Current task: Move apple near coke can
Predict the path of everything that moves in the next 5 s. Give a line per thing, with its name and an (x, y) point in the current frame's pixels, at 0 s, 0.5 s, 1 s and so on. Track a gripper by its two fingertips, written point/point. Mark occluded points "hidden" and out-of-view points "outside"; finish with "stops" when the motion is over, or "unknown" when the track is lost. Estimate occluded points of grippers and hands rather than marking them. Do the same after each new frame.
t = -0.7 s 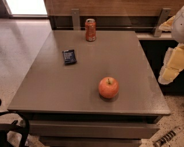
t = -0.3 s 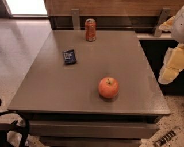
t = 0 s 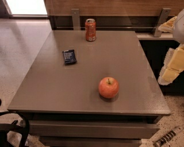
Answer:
robot gripper: (159, 28)/(161, 83) (161, 38)/(159, 91) (152, 44)/(146, 95) (138, 50)/(132, 97) (135, 52)/(129, 98) (129, 60)/(123, 101) (124, 65)/(118, 104) (119, 68)/(114, 107) (114, 71)/(110, 110) (106, 75)/(102, 101) (103, 77)/(101, 97)

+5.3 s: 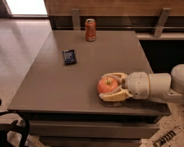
red apple: (108, 87) (112, 79) (122, 61) (127, 40) (127, 29) (124, 24) (117, 26) (110, 28) (104, 32) (104, 35) (104, 39)
robot gripper: (103, 77)/(101, 96) (107, 69)/(105, 87) (118, 51)/(114, 68) (124, 31)/(118, 45) (124, 21)/(118, 32) (121, 18)/(115, 27) (115, 19)/(108, 29) (109, 21)/(102, 31) (103, 25)/(96, 35) (103, 29)/(97, 38) (103, 33)/(97, 41)

